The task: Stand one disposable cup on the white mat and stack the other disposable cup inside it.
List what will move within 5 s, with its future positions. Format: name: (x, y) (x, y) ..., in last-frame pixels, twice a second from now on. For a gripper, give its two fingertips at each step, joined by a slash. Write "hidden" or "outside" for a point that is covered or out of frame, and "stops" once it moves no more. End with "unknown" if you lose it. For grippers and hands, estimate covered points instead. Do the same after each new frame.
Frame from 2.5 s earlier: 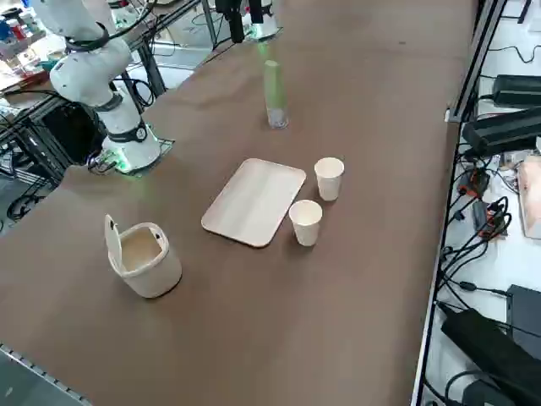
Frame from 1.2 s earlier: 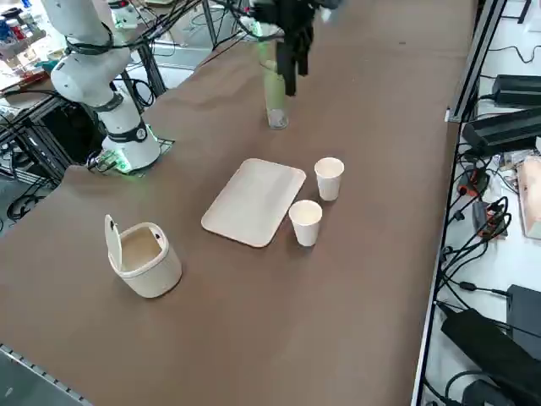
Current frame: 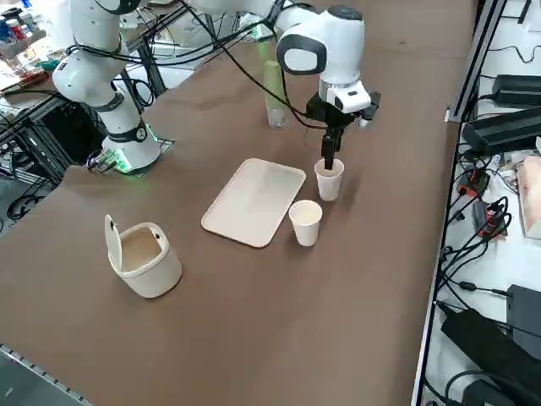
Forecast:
white paper cup: (329, 178) (330, 178) (325, 176) (300, 171) (275, 165) (261, 167) (259, 177) (257, 185) (255, 186) stops
gripper: (329, 169)/(336, 152) (332, 172)/(337, 162) (336, 165)/(336, 164) (320, 148)/(320, 148) (280, 144)/(280, 144) (265, 161)/(265, 160) (264, 168)/(265, 168) (262, 176)/(263, 175) (258, 179)/(262, 175) (251, 175)/(268, 159) (263, 163)/(280, 145)

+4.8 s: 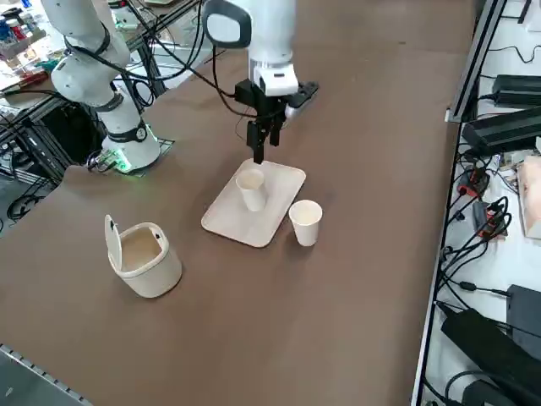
white paper cup: (305, 222) (305, 222) (305, 222) (305, 222) (305, 222) (306, 222) (306, 216) (292, 195) (278, 174) (261, 160) (247, 152)
gripper: (258, 163)/(274, 146) (269, 176)/(285, 157) (289, 202)/(302, 182) (309, 203)/(319, 184) (309, 210)/(318, 191) (308, 213)/(314, 202) (314, 207)/(314, 207) (308, 187)/(308, 187) (289, 162)/(289, 161) (262, 143)/(262, 143) (253, 138)/(253, 138)

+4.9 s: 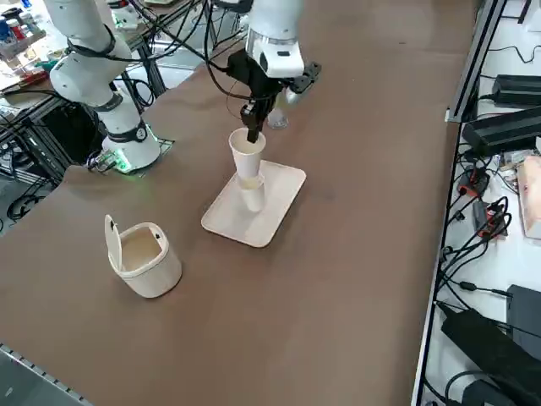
white paper cup: (247, 152) (247, 153) (247, 156) (247, 160) (247, 163) (247, 168) (248, 175) (250, 182) stops
gripper: (253, 139)/(254, 138) (253, 141)/(253, 141) (252, 143)/(253, 143) (253, 148)/(254, 148) (253, 150)/(253, 150) (250, 155)/(251, 153) (246, 161)/(256, 150) (248, 155)/(264, 138) (257, 126)/(276, 107) (264, 85)/(283, 65) (271, 54)/(290, 34)

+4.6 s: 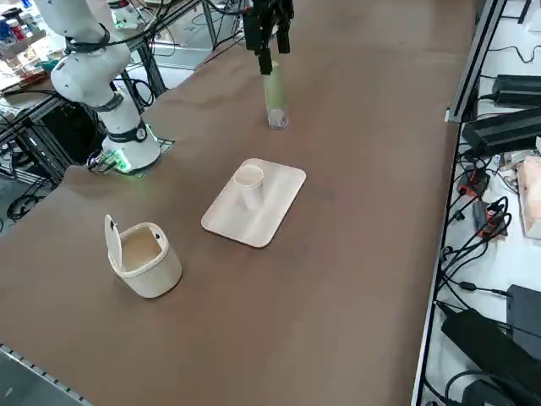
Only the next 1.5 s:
gripper: (265, 75)/(284, 55) (270, 53)/(288, 32) (264, 50)/(283, 30) (251, 44)/(272, 25)

